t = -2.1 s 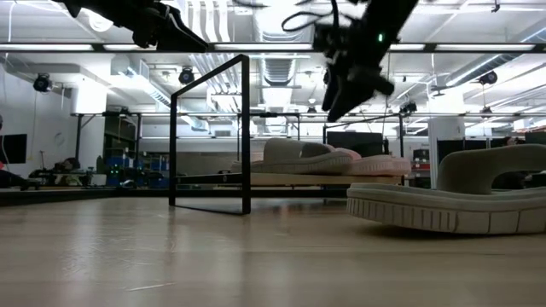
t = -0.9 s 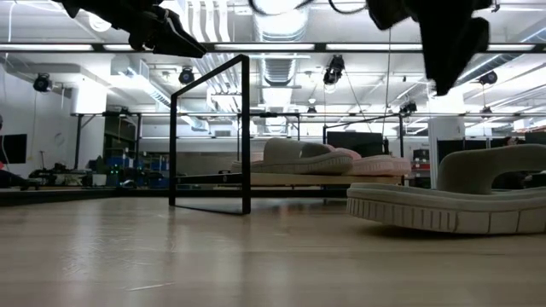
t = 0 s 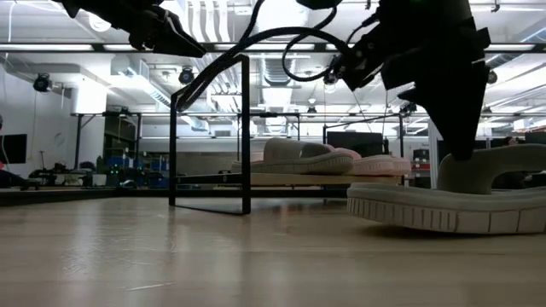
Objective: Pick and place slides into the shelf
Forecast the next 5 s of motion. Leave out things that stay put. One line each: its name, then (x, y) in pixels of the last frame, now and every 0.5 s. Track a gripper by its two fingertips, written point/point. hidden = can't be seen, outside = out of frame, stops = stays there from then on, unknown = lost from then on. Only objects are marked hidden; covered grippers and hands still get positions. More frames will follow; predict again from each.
beige slide sandal: (467, 194) (471, 191) (480, 176) (466, 108) (429, 38) hidden hidden hidden hidden hidden (272, 6)
robot's left gripper: (203, 52)/(201, 54) (202, 58)/(199, 60) (203, 58)/(200, 61) (203, 58)/(200, 60) (206, 40)/(202, 40) outside outside outside outside outside outside
robot's right gripper: (461, 156)/(462, 143) (487, 174)/(485, 155) (498, 169)/(496, 165) (430, 111)/(430, 111) outside outside outside outside outside outside outside

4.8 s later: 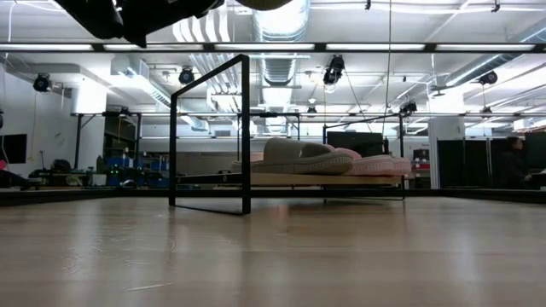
beige slide sandal: (264, 2) (282, 13) (300, 25) (307, 12) (307, 4) (309, 3) (328, 6) (341, 4) (321, 7) (317, 9) (313, 11)
robot's left gripper: outside (246, 13)/(246, 13) (246, 23)/(246, 23) (248, 5)/(248, 6) outside outside outside outside outside outside outside
robot's right gripper: outside outside outside outside outside outside (358, 8)/(358, 6) outside (329, 3)/(329, 3) (328, 10)/(328, 10) (328, 14)/(328, 13)

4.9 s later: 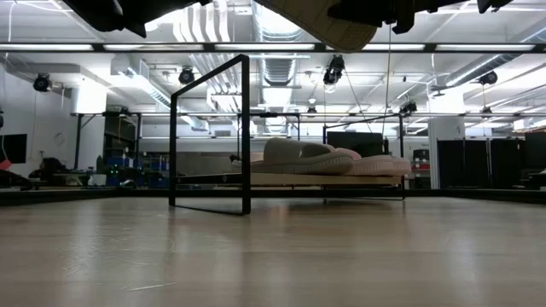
beige slide sandal: (314, 10) (309, 14) (263, 49) (269, 68) (277, 61) (278, 56) (278, 58) (276, 64) (269, 62) (254, 53) (251, 56)
robot's left gripper: outside outside (240, 33)/(240, 33) (258, 50)/(258, 51) (269, 45)/(269, 46) (269, 35)/(269, 36) (271, 26)/(271, 27) (268, 18)/(268, 23) (228, 4)/(228, 11) outside outside/(177, 0)
robot's right gripper: (328, 14)/(328, 13) (328, 15)/(329, 13) (325, 10)/(329, 10) (302, 11)/(306, 13) (290, 25)/(292, 25) (291, 34)/(291, 31) (293, 38)/(293, 35) (288, 43)/(288, 43) (288, 40)/(288, 40) (262, 17)/(262, 17) (267, 19)/(267, 19)

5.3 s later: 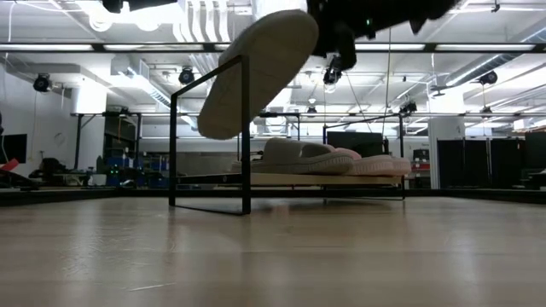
beige slide sandal: (256, 73) (251, 111) (247, 130) (243, 150) (242, 154) stops
robot's left gripper: outside outside/(177, 0) (181, 2)/(182, 6) (183, 4)/(184, 8) (183, 5)/(184, 9) (180, 8)/(180, 4) (169, 32)/(165, 26) (132, 54)/(132, 54) (124, 65)/(124, 65) (131, 78)/(131, 78) (131, 80)/(131, 80)
robot's right gripper: (275, 45)/(275, 45) (269, 81)/(269, 81) (258, 113)/(258, 112) (265, 126)/(262, 121) (270, 105)/(266, 106) (277, 36)/(278, 38) (295, 50)/(296, 52) (289, 69)/(290, 70) (290, 69)/(291, 70) (290, 68)/(292, 70) (297, 69)/(298, 70)

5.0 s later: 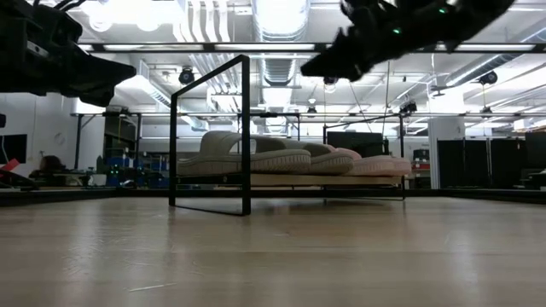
robot's right gripper: (297, 69)/(298, 70) (364, 59)/(364, 60) (401, 65)/(401, 65) (423, 72)/(423, 72) (431, 79)/(431, 79) (431, 79)/(431, 79) stops

